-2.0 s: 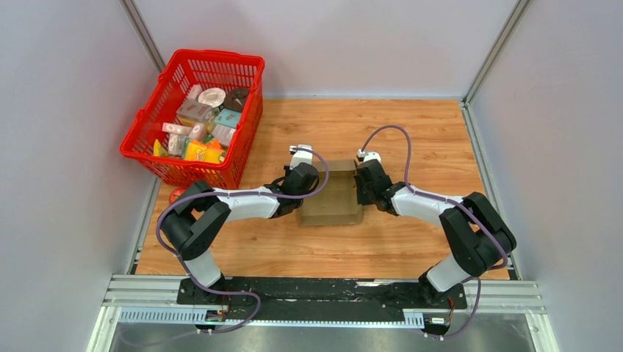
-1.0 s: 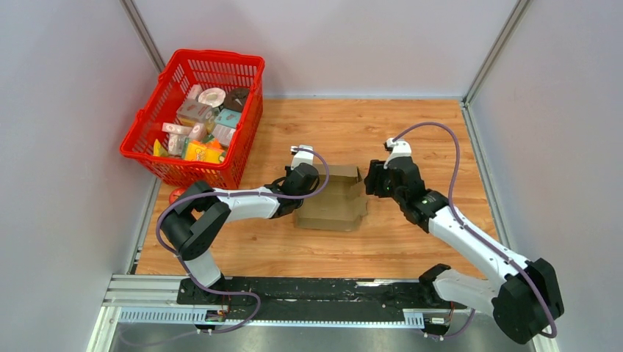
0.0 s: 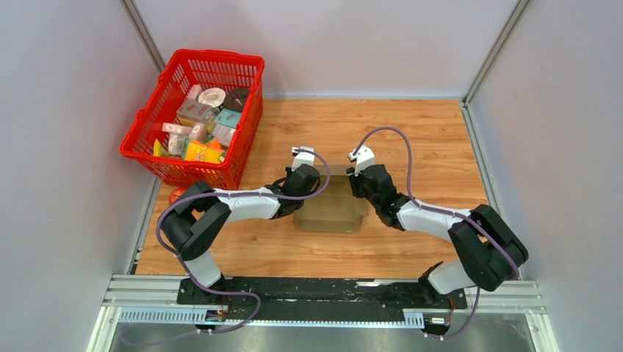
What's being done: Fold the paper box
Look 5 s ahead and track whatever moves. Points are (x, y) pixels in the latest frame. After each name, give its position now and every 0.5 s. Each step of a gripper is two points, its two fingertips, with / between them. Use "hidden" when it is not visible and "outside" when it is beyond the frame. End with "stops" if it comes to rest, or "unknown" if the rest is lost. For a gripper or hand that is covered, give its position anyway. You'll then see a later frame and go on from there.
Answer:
brown cardboard box: (329, 202) (329, 200) (329, 199) (330, 203) (328, 202) (329, 202) (328, 199) (328, 205) (323, 185) (313, 192) (318, 186)
robot's left gripper: (301, 181)/(301, 181) (303, 180)/(303, 180) (302, 181)/(302, 181) (302, 182)/(303, 182) (289, 187)/(304, 189) (316, 223)/(327, 234) (325, 231)/(328, 248) (331, 225)/(331, 225) (330, 212)/(330, 212) (325, 186)/(325, 186) (316, 173)/(316, 173)
robot's right gripper: (351, 178)/(358, 175) (355, 176)/(359, 176) (358, 177)/(359, 177) (352, 192)/(376, 191) (349, 224)/(370, 224) (356, 228)/(358, 228) (361, 219)/(361, 219) (358, 221)/(365, 224) (378, 195)/(402, 201) (362, 216)/(387, 218) (353, 220)/(377, 219)

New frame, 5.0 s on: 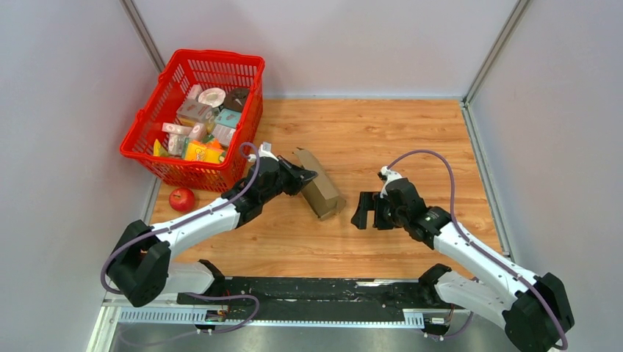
brown cardboard box: (318, 186) (316, 188) (313, 187) (309, 181) (306, 177) (307, 177) (308, 177) (309, 179) stops
robot's left gripper: (315, 172)/(315, 172) (316, 165)/(324, 156) (321, 166)/(333, 160) (283, 182)/(295, 181) (283, 199)/(283, 199) (301, 207)/(301, 207) (305, 208)/(305, 208) (314, 214)/(314, 214) (285, 209)/(295, 209) (265, 184)/(281, 186) (273, 177)/(289, 179)
robot's right gripper: (352, 221)/(376, 220) (341, 224)/(364, 222) (330, 207)/(354, 206) (340, 181)/(366, 183) (352, 185)/(379, 187) (350, 168)/(362, 169) (335, 182)/(339, 182) (332, 186)/(339, 185) (361, 193)/(375, 197) (353, 191)/(367, 193) (352, 190)/(366, 193)

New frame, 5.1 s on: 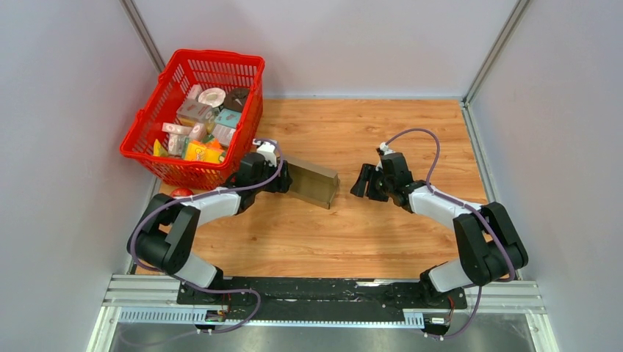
brown cardboard box: (311, 182) (322, 185) (325, 187) (325, 186) (325, 183) (324, 181) (321, 186) (318, 190) stops
robot's left gripper: (276, 177)/(291, 180) (296, 191)/(308, 193) (274, 192)/(286, 194) (277, 181)/(293, 186) (291, 175)/(297, 178) (299, 175)/(302, 176) (303, 185)/(305, 185) (291, 193)/(303, 196) (276, 188)/(291, 193) (271, 160)/(288, 159) (282, 171)/(297, 168)
robot's right gripper: (352, 190)/(366, 193) (355, 189)/(370, 192) (367, 190)/(385, 193) (353, 186)/(369, 184) (348, 178)/(360, 175) (346, 175)/(352, 174) (347, 178)/(352, 177) (350, 192)/(360, 190) (347, 186)/(368, 188) (340, 180)/(358, 190) (333, 177)/(350, 189)

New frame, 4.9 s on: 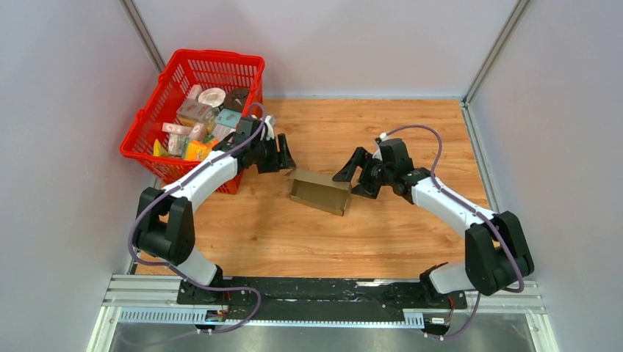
robot's left gripper: (280, 169)/(295, 166) (286, 170)/(302, 166) (259, 180)/(266, 179) (257, 196)/(267, 196) (272, 199)/(279, 200) (286, 190)/(292, 191) (284, 201)/(288, 202) (276, 207)/(289, 208) (262, 217)/(278, 219) (278, 174)/(293, 175) (292, 203)/(302, 203)
robot's right gripper: (334, 177)/(351, 189) (334, 173)/(350, 184) (365, 188)/(376, 189) (347, 200)/(358, 197) (341, 189)/(350, 186) (340, 189)/(343, 187) (342, 194)/(344, 193) (349, 204)/(356, 202) (359, 209)/(379, 207) (341, 168)/(358, 168) (344, 197)/(353, 197)

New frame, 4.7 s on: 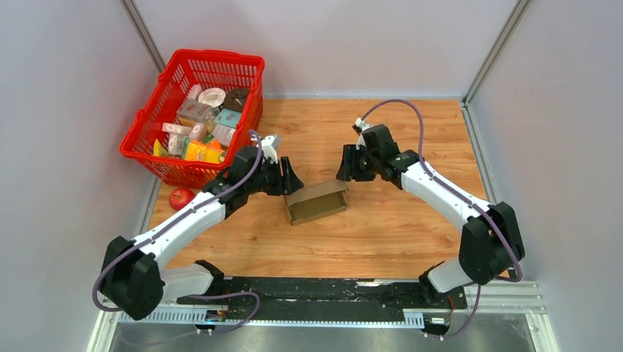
brown cardboard box: (317, 201) (317, 205) (315, 208) (315, 208) (314, 208) (325, 196) (328, 193) (327, 193) stops
robot's left gripper: (292, 184)/(303, 184) (290, 205)/(302, 205) (279, 203)/(294, 203) (276, 218)/(292, 218) (277, 213)/(286, 212) (302, 218)/(312, 217) (295, 208)/(304, 207) (310, 195)/(316, 194) (313, 197)/(319, 196) (313, 200)/(318, 199) (298, 198)/(310, 199)
robot's right gripper: (338, 176)/(350, 176) (345, 204)/(356, 204) (337, 193)/(351, 192) (337, 209)/(353, 207) (319, 227)/(334, 221) (325, 209)/(340, 210) (331, 228)/(345, 223) (327, 221)/(335, 216) (322, 210)/(325, 209) (340, 222)/(351, 222) (354, 165)/(368, 167)

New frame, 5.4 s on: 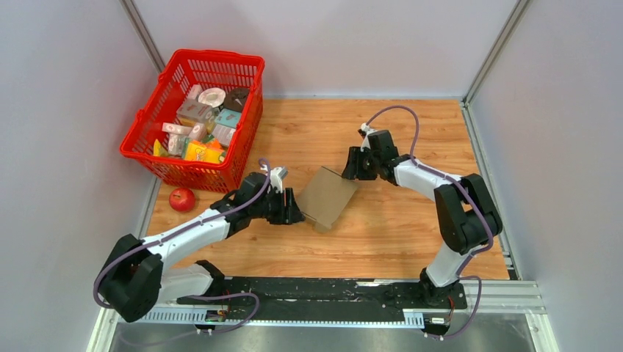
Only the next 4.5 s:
brown cardboard box: (326, 197) (319, 194) (319, 193) (321, 198) (325, 205) (328, 210) (329, 202) (330, 194) (321, 196) (311, 200)
robot's left gripper: (295, 217)/(305, 218) (291, 218)/(301, 219) (280, 204)/(294, 203) (293, 201)/(304, 199) (295, 210)/(303, 206) (297, 204)/(302, 197) (298, 196)/(303, 188) (297, 189)/(299, 180) (289, 195)/(291, 183) (275, 201)/(282, 189)
robot's right gripper: (344, 174)/(354, 175) (347, 189)/(357, 189) (343, 188)/(352, 188) (342, 189)/(347, 190) (344, 198)/(350, 202) (349, 215)/(352, 224) (354, 200)/(355, 210) (360, 175)/(359, 186) (364, 171)/(361, 182) (350, 160)/(357, 171)

